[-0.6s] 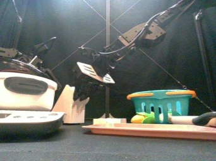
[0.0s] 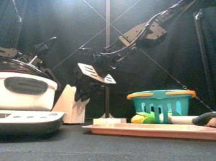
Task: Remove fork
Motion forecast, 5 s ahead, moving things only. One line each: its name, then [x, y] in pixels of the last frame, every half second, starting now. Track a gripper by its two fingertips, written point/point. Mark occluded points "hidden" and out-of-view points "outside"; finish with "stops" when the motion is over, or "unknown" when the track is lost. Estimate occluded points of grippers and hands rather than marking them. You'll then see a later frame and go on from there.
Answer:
wooden fork: [76, 107] [77, 106] [78, 106] [78, 105] [79, 106] [79, 106] [78, 106] [78, 105] [79, 102] [82, 97] [85, 92]
robot's left gripper: [56, 84]/[58, 81] [56, 84]/[58, 81] [56, 84]/[58, 81] [65, 74]/[67, 69] [72, 77]/[75, 73] [73, 82]/[75, 78] [71, 85]/[73, 82] stops
robot's right gripper: [77, 94]/[86, 95] [78, 91]/[86, 92] [78, 91]/[87, 92] [79, 91]/[87, 92] [79, 91]/[87, 92] [78, 91]/[87, 92] [78, 90]/[86, 91] [78, 90]/[87, 91] [82, 88]/[90, 89] [84, 84]/[93, 85] [88, 75]/[97, 77]

